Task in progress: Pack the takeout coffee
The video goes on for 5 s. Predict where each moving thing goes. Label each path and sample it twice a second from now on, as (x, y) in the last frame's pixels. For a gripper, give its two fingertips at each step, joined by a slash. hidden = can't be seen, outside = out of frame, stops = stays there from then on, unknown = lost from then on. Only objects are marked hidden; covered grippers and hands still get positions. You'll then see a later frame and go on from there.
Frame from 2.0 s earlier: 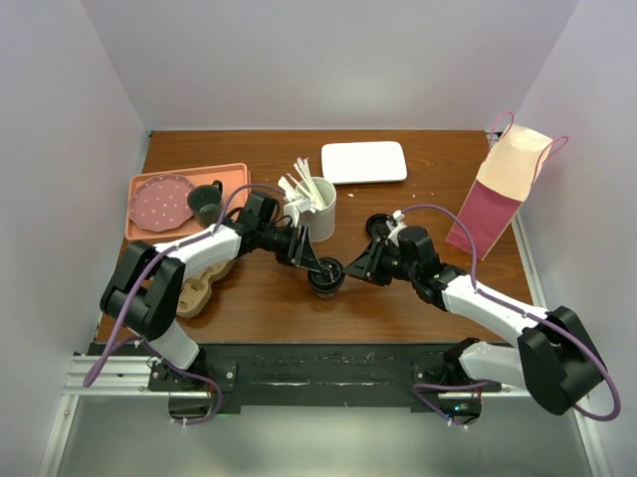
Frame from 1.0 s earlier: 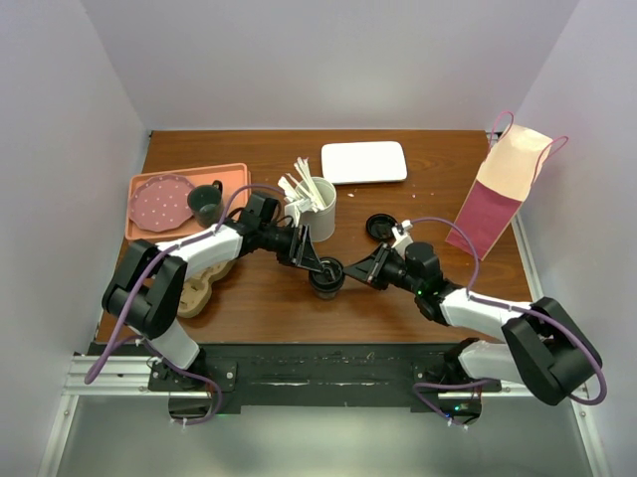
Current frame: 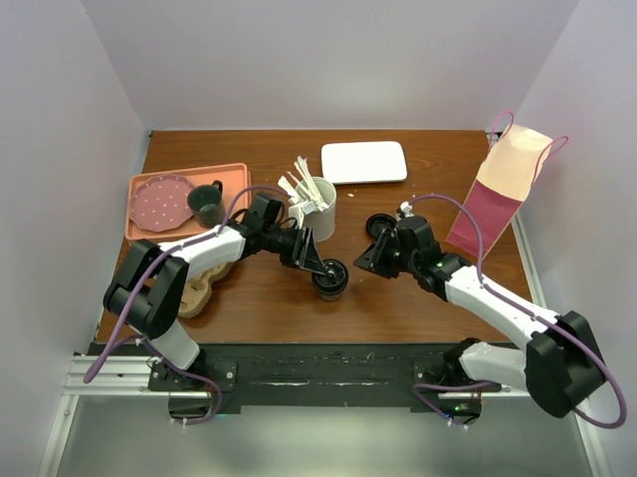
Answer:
robot's left gripper: (316, 274)/(323, 275) (316, 274)/(324, 275) (316, 274)/(324, 275) (317, 275)/(324, 275) (318, 276)/(325, 277) (316, 277)/(324, 277) (314, 277)/(324, 278) (306, 272)/(322, 274) (305, 264)/(325, 267) (271, 244)/(301, 249) (247, 257)/(280, 258)
robot's right gripper: (355, 263)/(360, 266) (345, 263)/(351, 265) (342, 257)/(347, 259) (338, 261)/(342, 262) (343, 268)/(345, 269) (341, 269)/(343, 270) (346, 267)/(355, 270) (351, 256)/(368, 258) (357, 262)/(379, 263) (323, 273)/(354, 266) (320, 280)/(351, 272)

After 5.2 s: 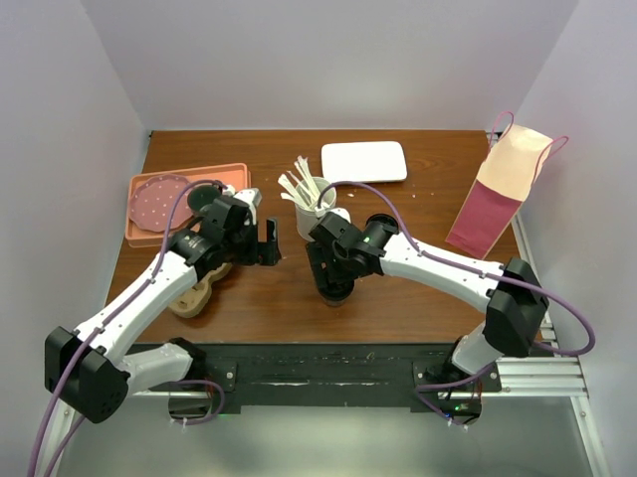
black lidded coffee cup: (335, 285) (355, 281) (405, 277) (414, 279) stops
paper bag with pink handles: (500, 192) (500, 192) (500, 192) (500, 192) (500, 192) (500, 192) (502, 186) (465, 155) (405, 154) (353, 204) (350, 231)
robot's left gripper: (245, 255)/(278, 257) (242, 256)/(275, 258) (241, 255)/(275, 258) (240, 254)/(273, 257) (246, 236)/(280, 237) (257, 235)/(289, 235) (254, 234)/(287, 233) (247, 221)/(282, 219) (228, 211)/(266, 206) (218, 207)/(257, 196) (217, 209)/(255, 195)
robot's right gripper: (321, 282)/(351, 274) (336, 281)/(362, 275) (400, 272)/(427, 278) (403, 262)/(435, 273) (443, 172)/(473, 184) (484, 163)/(498, 168) (489, 166)/(489, 166) (466, 119)/(466, 119) (443, 158)/(443, 158) (384, 220)/(384, 220) (386, 252)/(386, 252)

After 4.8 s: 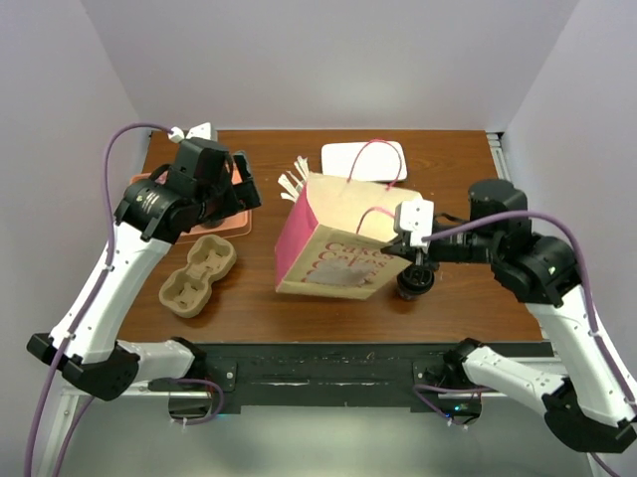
paper bag with pink handles: (347, 236) (352, 228) (334, 248) (327, 259) (326, 258) (329, 256) (332, 254) (336, 262) (334, 259) (335, 258) (343, 263)
robot's left gripper: (218, 208)/(257, 196) (216, 215)/(253, 200) (197, 222)/(230, 201) (195, 232)/(225, 210) (195, 239)/(224, 217) (194, 239)/(222, 217) (195, 241)/(224, 221) (198, 239)/(228, 220) (200, 237)/(230, 219) (211, 235)/(243, 219) (219, 239)/(251, 223)
robot's right gripper: (382, 247)/(382, 247) (372, 240)/(372, 240) (350, 256)/(350, 256) (344, 278)/(344, 268) (334, 266)/(339, 238) (338, 219)/(361, 207) (346, 215)/(371, 208) (355, 226)/(380, 220) (360, 234)/(387, 230) (384, 220)/(411, 218) (381, 218)/(382, 218)

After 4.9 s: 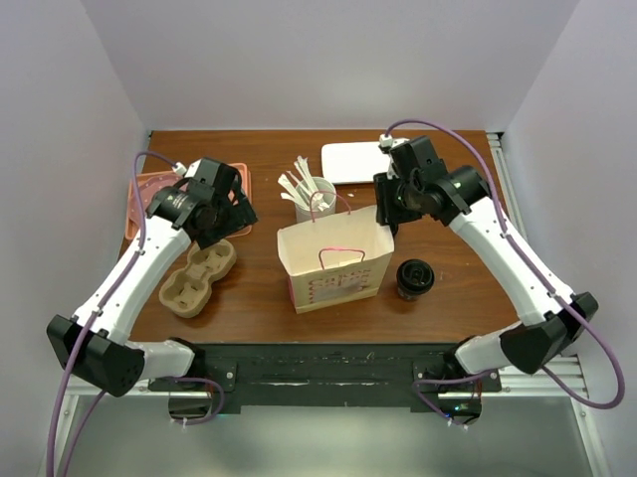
paper bag with pink handles: (335, 258) (364, 278) (353, 285) (343, 273) (338, 273) (334, 270) (329, 266) (329, 266) (329, 262) stops
robot's left gripper: (218, 238)/(250, 222) (219, 241)/(250, 225) (212, 246)/(244, 231) (198, 255)/(225, 236) (197, 263)/(223, 243) (198, 270)/(222, 252) (180, 277)/(196, 256) (185, 262)/(192, 240) (184, 273)/(195, 256) (184, 274)/(199, 260) (186, 277)/(201, 264)
robot's right gripper: (379, 219)/(391, 216) (398, 231)/(398, 231) (390, 237)/(390, 237) (379, 228)/(379, 228) (377, 241)/(377, 241) (380, 238)/(380, 238) (379, 238)/(379, 238) (379, 239)/(379, 239) (376, 239)/(380, 238) (376, 236)/(381, 235) (376, 232)/(384, 230)

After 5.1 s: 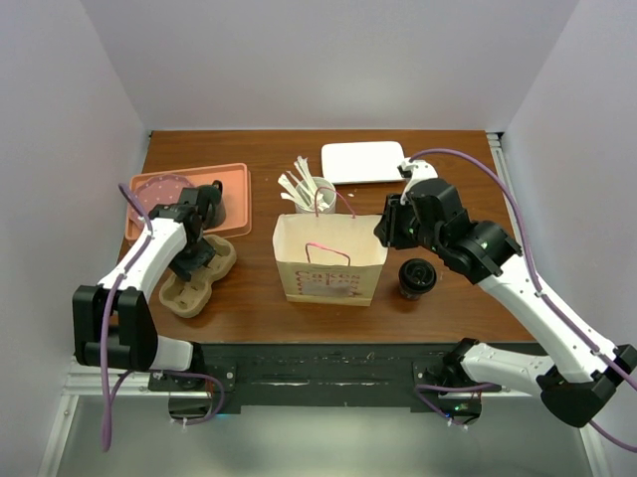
brown pulp cup carrier: (198, 275) (198, 275) (198, 275) (198, 275) (198, 275) (198, 275) (198, 275) (198, 275) (195, 272) (190, 265) (200, 213)
robot's left gripper: (187, 279)/(202, 266) (190, 275)/(200, 267) (187, 276)/(203, 264) (189, 275)/(200, 266) (192, 269)/(197, 265) (190, 274)/(203, 262) (192, 277)/(204, 265) (192, 278)/(202, 268) (190, 275)/(200, 266) (185, 269)/(196, 259) (189, 223)/(201, 214)

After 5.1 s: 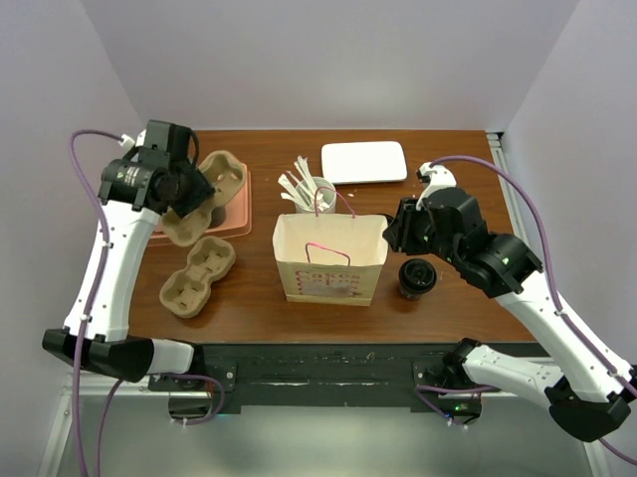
brown pulp cup carrier: (203, 198) (250, 170) (294, 177) (318, 198) (322, 201) (319, 209) (318, 215) (318, 218) (321, 221) (329, 235) hidden
robot's left gripper: (197, 204)/(209, 194) (245, 181)/(256, 172) (275, 179)/(285, 172) (305, 212)/(316, 207) (311, 208)/(322, 203) (308, 214)/(320, 211) (308, 220)/(320, 217) (308, 223)/(320, 220) (308, 224)/(320, 222) (307, 231)/(310, 231) (308, 216)/(318, 215)
robot's right gripper: (385, 233)/(396, 232) (388, 233)/(399, 232) (390, 230)/(401, 230) (395, 228)/(407, 228) (385, 229)/(397, 228) (368, 258)/(377, 244) (347, 256)/(353, 238) (342, 258)/(346, 238) (336, 255)/(336, 253) (337, 257)/(337, 257) (343, 248)/(343, 246)

